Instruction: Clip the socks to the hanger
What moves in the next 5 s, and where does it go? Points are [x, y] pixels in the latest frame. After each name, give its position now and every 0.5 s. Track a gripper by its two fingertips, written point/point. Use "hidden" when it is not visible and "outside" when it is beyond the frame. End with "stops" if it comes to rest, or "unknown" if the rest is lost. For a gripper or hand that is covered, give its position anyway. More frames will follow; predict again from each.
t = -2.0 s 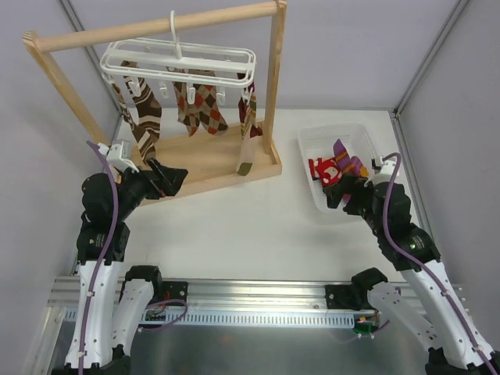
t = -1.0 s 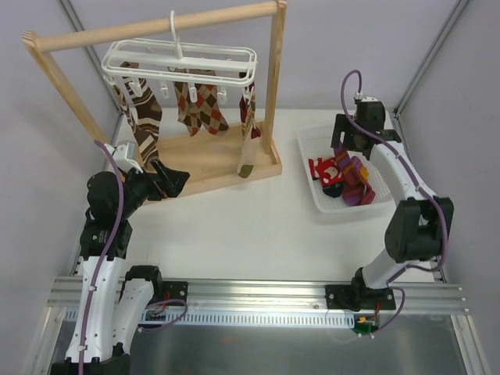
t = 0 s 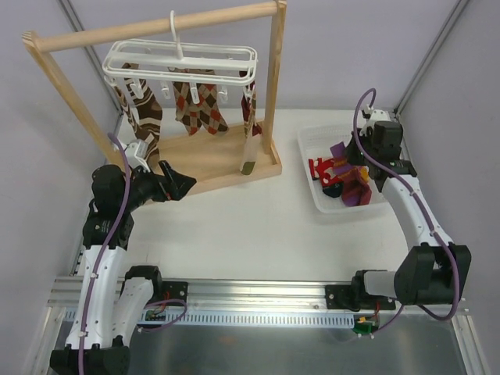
purple and maroon striped sock: [348, 175] [342, 186] stops
white clip hanger: [180, 63] [179, 63] [180, 63] [180, 63] [180, 63] [180, 63] [180, 61] [182, 60] [179, 65] [181, 69] [190, 69]
brown striped socks: [143, 116] [143, 116] [143, 116] [141, 117] [143, 116] [141, 117] [142, 121] [140, 128] [142, 138] [148, 141] [150, 137]
argyle socks: [199, 104] [199, 104] [200, 104] [199, 104] [199, 104] [199, 104] [199, 103] [197, 103] [195, 107] [194, 109] [206, 116]
maroon and beige socks: [251, 123] [249, 125] [251, 123] [250, 125] [250, 124] [249, 124] [252, 119] [251, 111] [251, 109] [249, 109] [256, 113]
robot's left gripper: [173, 177]/[194, 177] [159, 144]/[184, 146] [155, 116]/[181, 120] [130, 116]/[159, 110] [111, 147]/[138, 131] [102, 159]/[130, 141] [99, 163]/[128, 146] [102, 163]/[132, 148] [130, 138]/[159, 133] [155, 101]/[177, 102] [170, 100]/[182, 95]
robot's right gripper: [344, 152]/[345, 152] [327, 165]/[347, 166] [265, 157]/[280, 143] [198, 132]/[215, 121] [159, 113]/[181, 101] [158, 108]/[178, 97] [156, 95]/[171, 88] [162, 100]/[166, 97] [167, 105]/[171, 102] [177, 108]/[180, 105] [180, 110]/[183, 107]

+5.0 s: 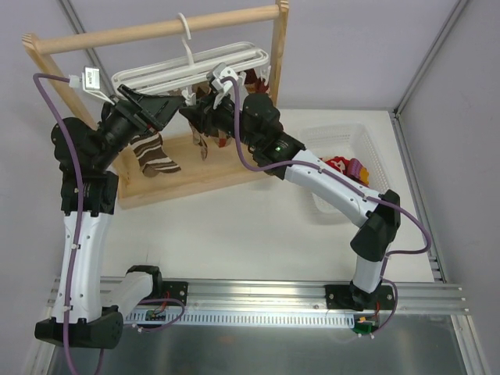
white clip hanger: [191, 69] [190, 67] [199, 65] [206, 66] [207, 67] [212, 69] [212, 70] [209, 70] [208, 70] [202, 70] [202, 71]
wooden rack: [166, 111] [166, 111] [168, 111] [174, 112] [176, 112] stops
brown striped socks: [150, 137] [151, 148] [159, 146] [158, 148] [162, 145] [169, 149] [169, 143] [163, 151] [164, 144] [156, 154] [159, 147]
argyle socks: [207, 116] [196, 109] [209, 118] [210, 110] [217, 115] [216, 116] [223, 115] [218, 114] [221, 114] [206, 116] [213, 116]
maroon and beige socks: [257, 113] [257, 111] [268, 106] [270, 112] [273, 114] [275, 113] [272, 119] stops
robot's left gripper: [170, 100]/[182, 95] [163, 94]/[173, 92] [176, 88]/[182, 81] [180, 96]/[187, 90] [186, 96]/[195, 90] [190, 102]/[202, 94] [193, 100]/[206, 95] [195, 96]/[206, 94] [199, 94]/[204, 93] [194, 92]/[199, 91] [193, 93]/[197, 92]
robot's right gripper: [180, 110]/[183, 107] [182, 113]/[186, 110] [184, 115]/[188, 112] [186, 117]/[189, 114] [189, 117]/[192, 114] [189, 118]/[192, 115] [190, 118]/[193, 115] [191, 119]/[195, 116] [193, 120]/[196, 117] [195, 149]/[211, 129] [294, 111]/[316, 101]

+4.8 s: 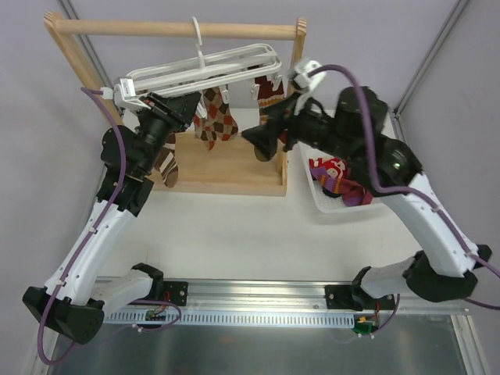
white clip hanger: [203, 70] [201, 71] [200, 71] [194, 72] [188, 72] [186, 72] [184, 72] stops
wooden rack: [180, 112] [180, 112] [180, 112] [171, 113] [165, 113] [165, 113] [162, 112] [158, 110] stops
brown striped socks: [161, 145] [157, 151] [156, 149] [151, 153] [150, 152] [150, 151] [147, 151] [147, 147] stops
argyle socks: [214, 116] [211, 117] [214, 116] [206, 115] [204, 115] [202, 115] stops
maroon and beige socks: [269, 117] [269, 119] [270, 122] [261, 115] [256, 111] [256, 112] [254, 112] [252, 113] stops
robot's left gripper: [194, 93]/[198, 91] [191, 93]/[195, 92] [188, 95]/[192, 93] [184, 98]/[188, 96] [182, 99]/[186, 98] [180, 99]/[184, 98] [179, 98]/[183, 97] [176, 99]/[180, 97] [180, 101]/[183, 98] [175, 101]/[179, 99] [174, 102]/[178, 100]
robot's right gripper: [243, 131]/[264, 110] [290, 116]/[309, 110] [295, 97]/[305, 95] [283, 82]/[292, 80] [286, 94]/[297, 93] [282, 111]/[292, 109] [270, 108]/[279, 106] [262, 95]/[272, 93] [270, 117]/[292, 113] [325, 148]/[350, 149] [328, 174]/[346, 169]

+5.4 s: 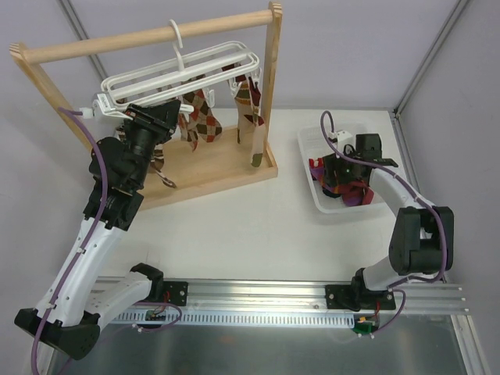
purple and maroon striped sock: [342, 186] [343, 180] [345, 182] [343, 192] [341, 197] [341, 197] [341, 197] [341, 197] [341, 197] [341, 197] [343, 192]
robot's right gripper: [324, 181]/[338, 175] [330, 171]/[330, 171] [344, 155]/[344, 155] [339, 192]/[341, 192] [325, 180]/[341, 178] [319, 191]/[331, 187] [327, 195]/[327, 195] [340, 166]/[340, 166] [338, 182]/[351, 180] [340, 198]/[348, 195] [351, 175]/[351, 175]

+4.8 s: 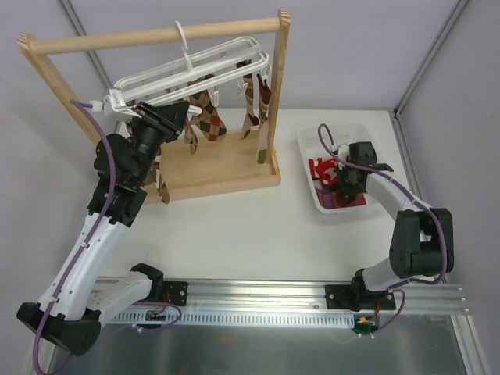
purple and maroon striped sock: [341, 197] [345, 185] [347, 191] [347, 191] [347, 190] [348, 188] stops
robot's right gripper: [347, 192]/[347, 192] [362, 155]/[362, 155] [359, 181]/[375, 183] [339, 165]/[360, 163] [334, 181]/[356, 188] [345, 184]/[345, 184] [355, 160]/[356, 160] [356, 168]/[357, 169] [352, 163]/[368, 174] [340, 185]/[354, 193] [341, 169]/[342, 169]

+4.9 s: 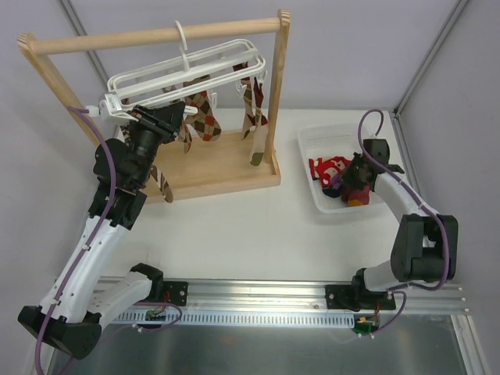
purple and maroon striped sock: [351, 187] [350, 183] [350, 179] [350, 179] [350, 180] [350, 180] [350, 179] [347, 174] [321, 161] [258, 170] [224, 158]
white clip hanger: [186, 72] [186, 72] [186, 72] [185, 72] [185, 73] [184, 73] [184, 72] [187, 71] [191, 70] [195, 72] [199, 78]
maroon and beige socks: [254, 114] [254, 114] [254, 114] [254, 114] [253, 115] [254, 116] [254, 116] [254, 115] [256, 112] [262, 114] [264, 120]
robot's left gripper: [179, 104]/[182, 102] [179, 104]/[183, 102] [179, 104]/[183, 103] [178, 105]/[182, 103] [176, 105]/[179, 103] [174, 105]/[178, 103] [173, 104]/[176, 102] [176, 104]/[179, 102] [184, 103]/[187, 102] [191, 102]/[195, 102] [190, 109]/[194, 110]
robot's right gripper: [340, 181]/[340, 181] [338, 150]/[338, 151] [336, 154]/[353, 159] [338, 172]/[353, 160] [332, 164]/[344, 150] [330, 160]/[338, 147] [329, 159]/[335, 149] [341, 145]/[341, 145] [318, 137]/[318, 137] [243, 143]/[244, 143] [214, 133]/[214, 133]

